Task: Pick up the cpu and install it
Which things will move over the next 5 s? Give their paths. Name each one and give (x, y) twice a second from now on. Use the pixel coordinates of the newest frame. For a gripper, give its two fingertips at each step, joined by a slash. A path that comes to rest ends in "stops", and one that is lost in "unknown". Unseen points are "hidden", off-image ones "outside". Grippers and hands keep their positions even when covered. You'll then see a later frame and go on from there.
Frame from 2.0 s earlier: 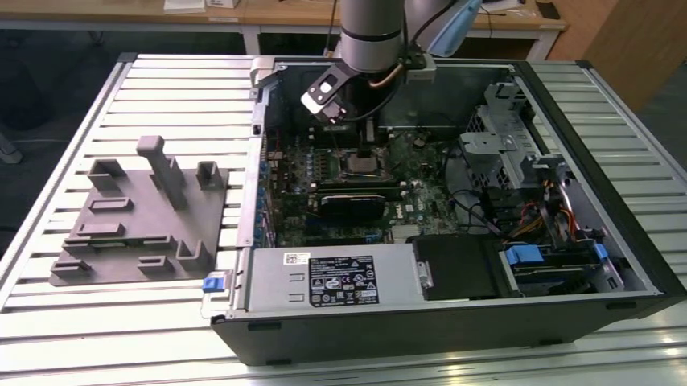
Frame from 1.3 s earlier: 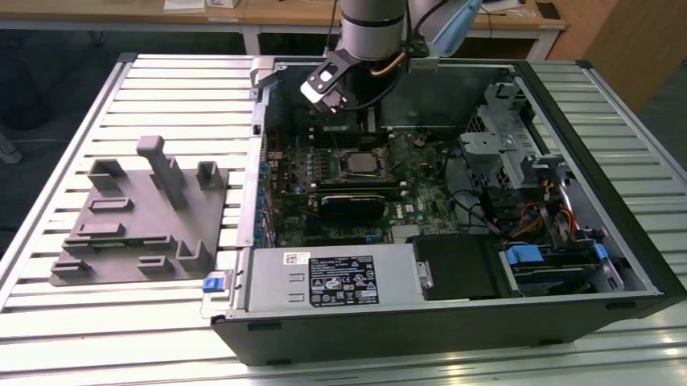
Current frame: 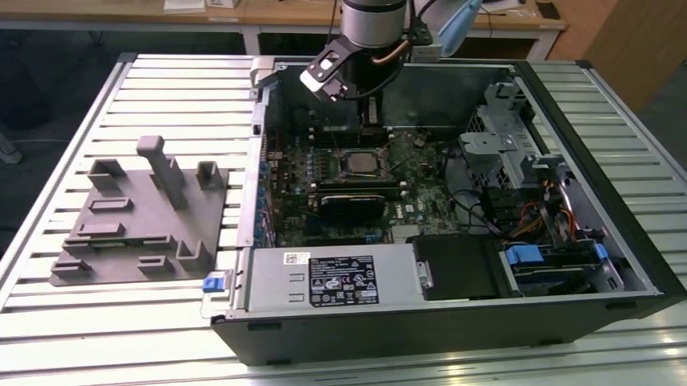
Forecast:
gripper: (367, 148)/(367, 148) (367, 148)/(367, 148) (367, 147)/(367, 147) (367, 146)/(367, 145) (367, 146)/(367, 145) (372, 145)/(372, 145) (379, 145)/(379, 145) (388, 145)/(388, 145) (396, 145)/(396, 144) stops

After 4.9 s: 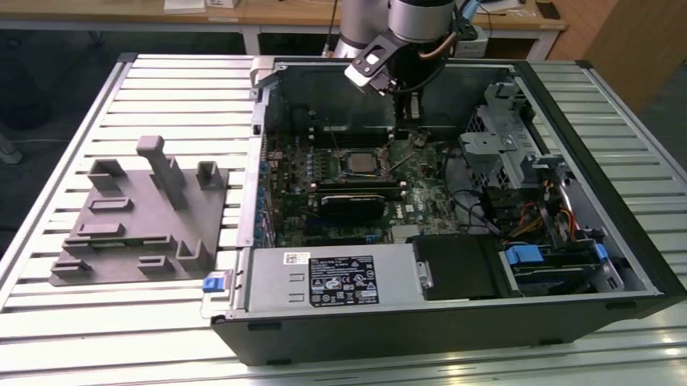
gripper: (400, 144)/(400, 143) (402, 144)/(401, 143) (406, 144)/(405, 143) (411, 143)/(411, 143) (416, 143)/(416, 143) (421, 143)/(421, 143) (423, 145)/(423, 144) (422, 148)/(422, 148) (421, 152)/(421, 152) stops

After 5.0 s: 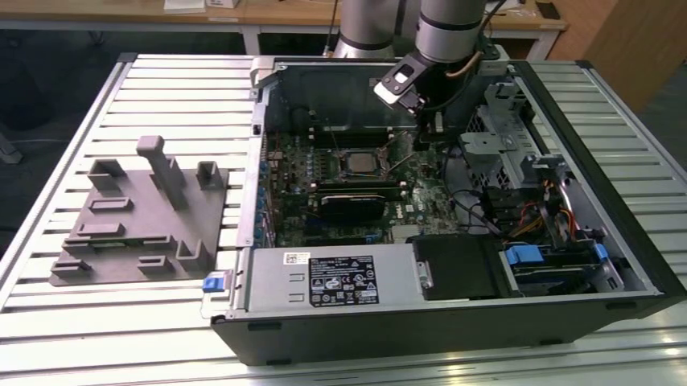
metal CPU socket lever: (400, 163) (399, 163) (398, 162) (397, 162) (395, 161) (393, 160) (392, 160) (390, 159) stops
metal CPU socket load plate: (384, 154) (384, 154) (384, 154) (384, 154) (384, 154) (383, 154) (381, 155) (376, 157) (370, 159) (365, 162) (362, 163)
gripper: (420, 154)/(420, 154) (419, 154)/(419, 154) (415, 154)/(415, 154) (412, 154)/(412, 154) (407, 154)/(407, 154) (403, 154)/(403, 154) (399, 155)/(399, 154) (396, 155)/(396, 154) (393, 155)/(393, 154) stops

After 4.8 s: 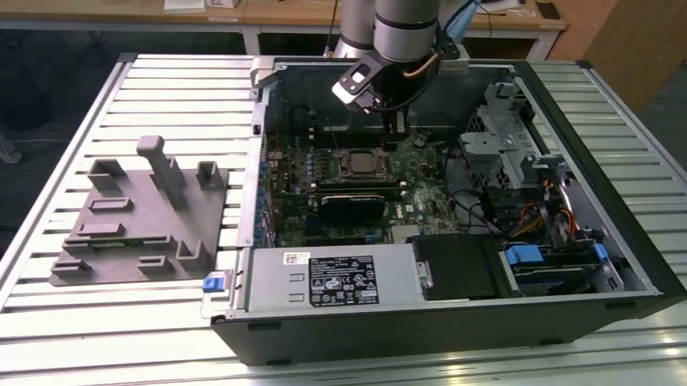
gripper: (390, 155)/(390, 155) (388, 155)/(388, 155) (385, 155)/(385, 155) (379, 156)/(379, 156) (373, 157)/(373, 157) (367, 158)/(367, 158) stops

